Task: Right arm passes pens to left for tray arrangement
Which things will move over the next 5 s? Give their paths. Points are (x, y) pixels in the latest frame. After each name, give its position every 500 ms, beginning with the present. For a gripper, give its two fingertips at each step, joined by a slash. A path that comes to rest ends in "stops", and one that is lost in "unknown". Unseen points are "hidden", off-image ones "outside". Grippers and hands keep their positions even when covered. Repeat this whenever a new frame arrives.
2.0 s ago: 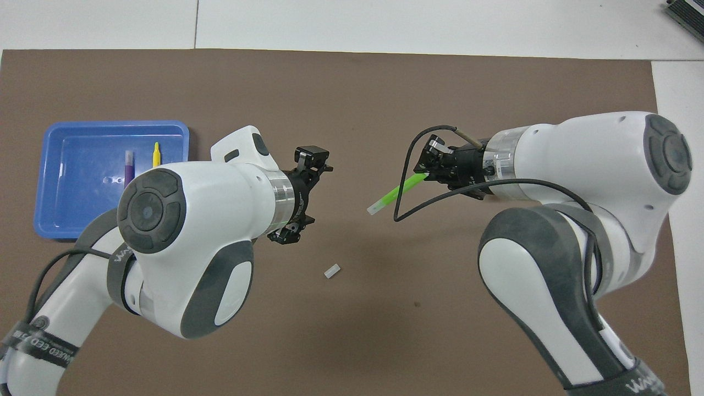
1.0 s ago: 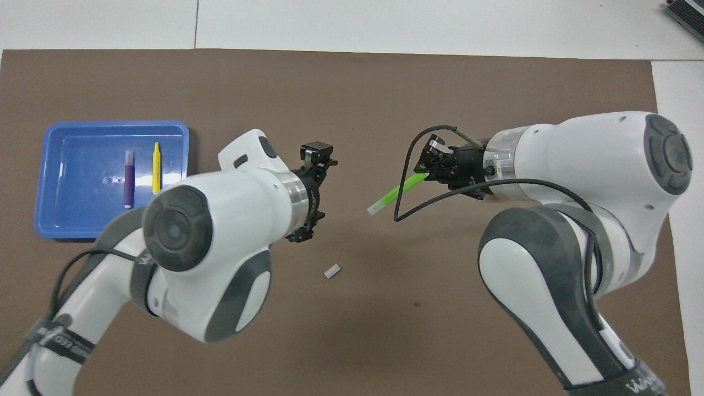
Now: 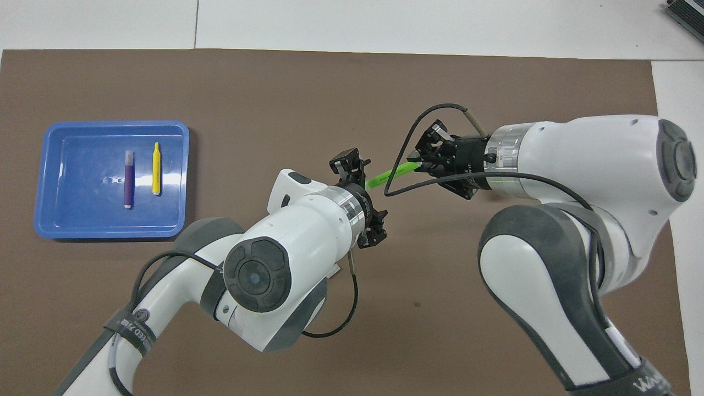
green pen: (389, 175) (385, 172) (385, 172) (387, 176) (387, 177) (389, 179) (376, 177) (318, 162) (243, 149) (168, 154) (93, 159)
robot's left gripper: (365, 162)/(382, 208) (366, 167)/(385, 209) (368, 168)/(383, 202) (370, 175)/(377, 191) (369, 177)/(373, 187) (371, 178)/(375, 187) (368, 178)/(371, 187) (302, 152)/(302, 162) (230, 139)/(228, 147) (147, 142)/(141, 148) (74, 160)/(65, 161)
robot's right gripper: (416, 164)/(411, 156) (411, 163)/(406, 155) (411, 163)/(406, 155) (411, 165)/(406, 157) (410, 166)/(405, 158) (416, 170)/(403, 148) (478, 166)/(448, 133) (569, 164)/(523, 151) (639, 183)/(578, 175) (648, 195)/(588, 186) (648, 194)/(587, 186)

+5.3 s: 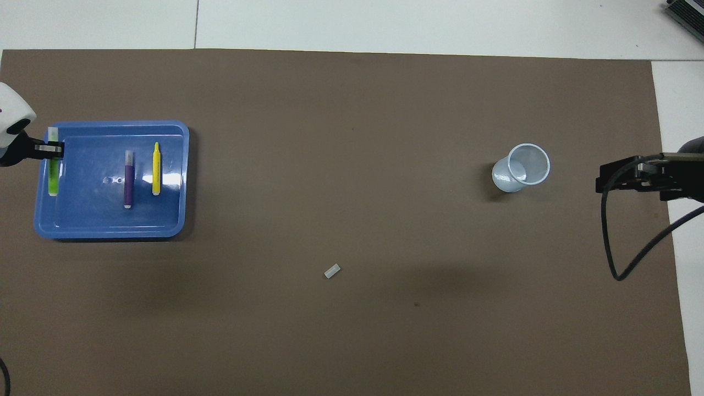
green pen: (53, 162) (64, 160) (74, 170) (76, 177) stops
robot's left gripper: (56, 153)/(46, 152) (69, 144)/(60, 143) (75, 167)/(67, 166) (79, 170)/(71, 169) (88, 170)/(66, 169) (90, 149)/(46, 151) (79, 143)/(30, 145) (66, 157)/(7, 155) (59, 176)/outside (86, 182)/(26, 178) (77, 184)/(14, 180)

